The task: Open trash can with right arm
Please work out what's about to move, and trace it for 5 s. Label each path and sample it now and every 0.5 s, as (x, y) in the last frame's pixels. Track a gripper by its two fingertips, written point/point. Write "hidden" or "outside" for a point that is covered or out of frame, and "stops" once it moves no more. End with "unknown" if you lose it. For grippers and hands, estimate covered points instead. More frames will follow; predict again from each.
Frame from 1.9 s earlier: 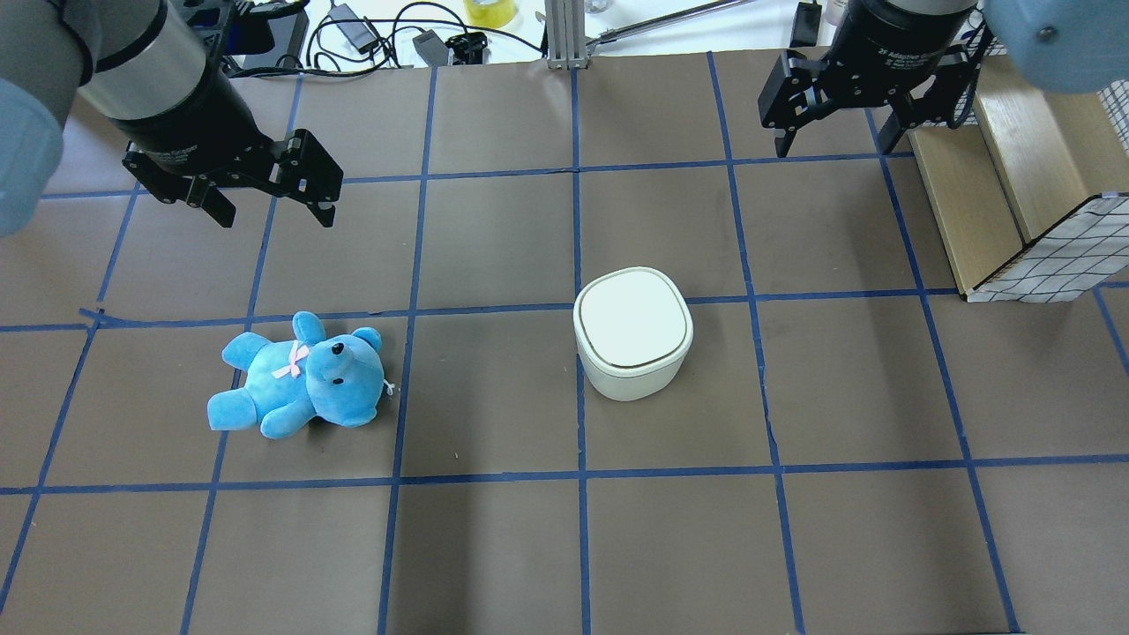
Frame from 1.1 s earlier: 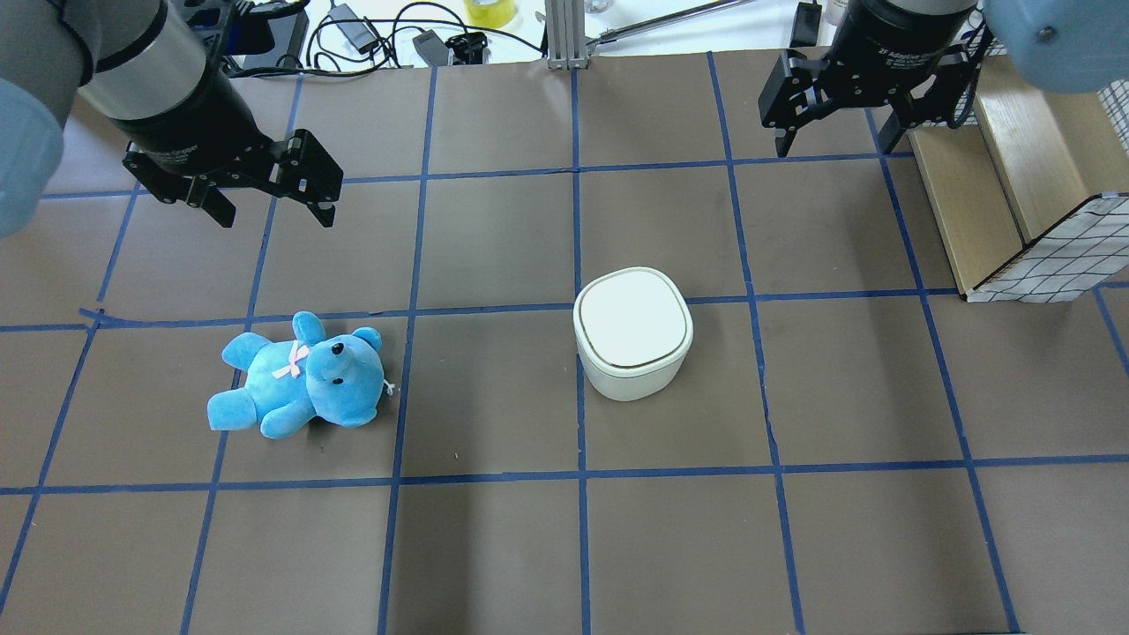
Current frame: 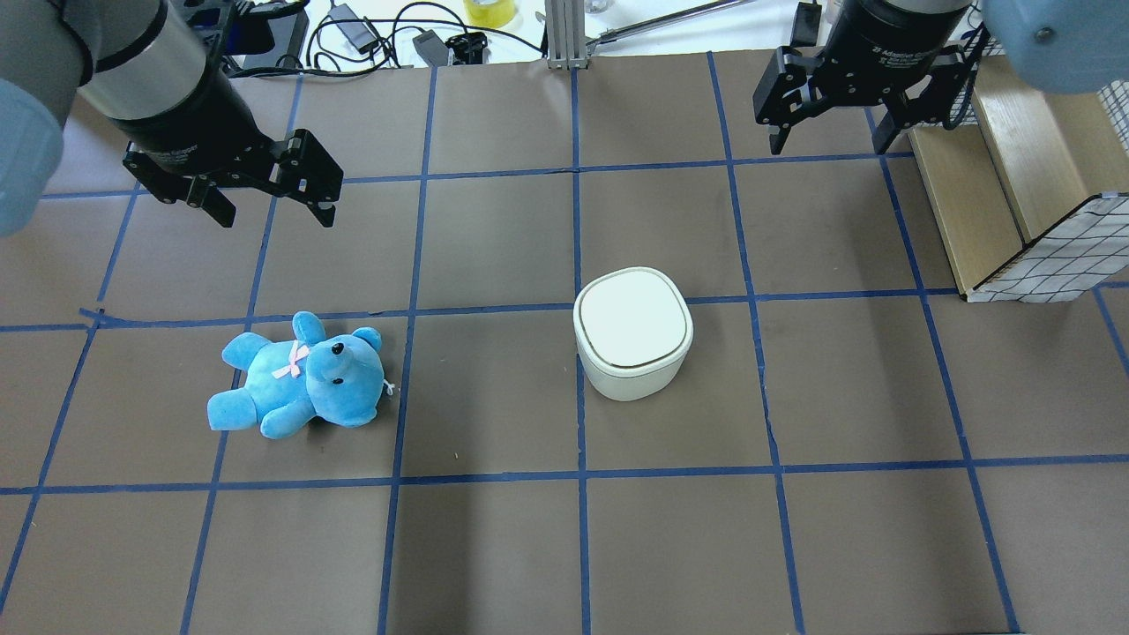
robot's right gripper: (778, 146)/(872, 147) (733, 158)/(798, 169) (693, 209)/(693, 209) (685, 259)/(685, 259) (660, 291)/(660, 291) (648, 302)/(648, 302) (652, 305)/(652, 305) (658, 319)/(658, 319) (657, 319)/(657, 319) (663, 275)/(663, 275) (704, 221)/(704, 221)

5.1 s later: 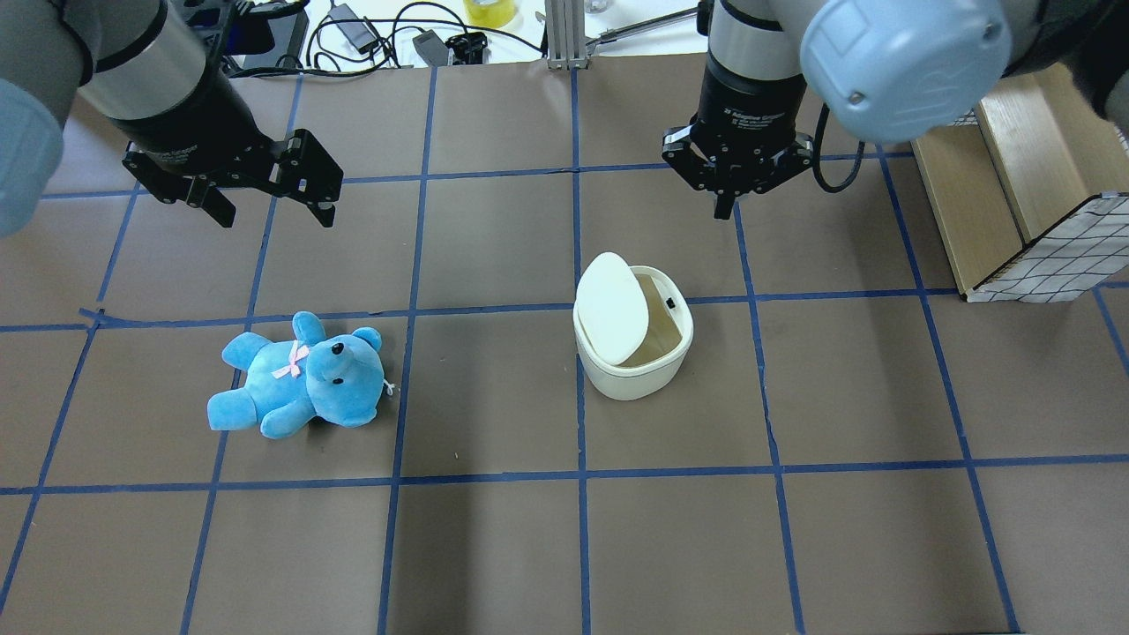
robot's right gripper: (721, 212)/(722, 212) (772, 183)/(815, 179) (798, 168)/(887, 155) (793, 185)/(883, 176) (783, 188)/(874, 185) (800, 164)/(895, 157) (814, 163)/(914, 156) (819, 174)/(922, 168) (817, 166)/(919, 161) (813, 138)/(914, 134) (813, 136)/(914, 132)

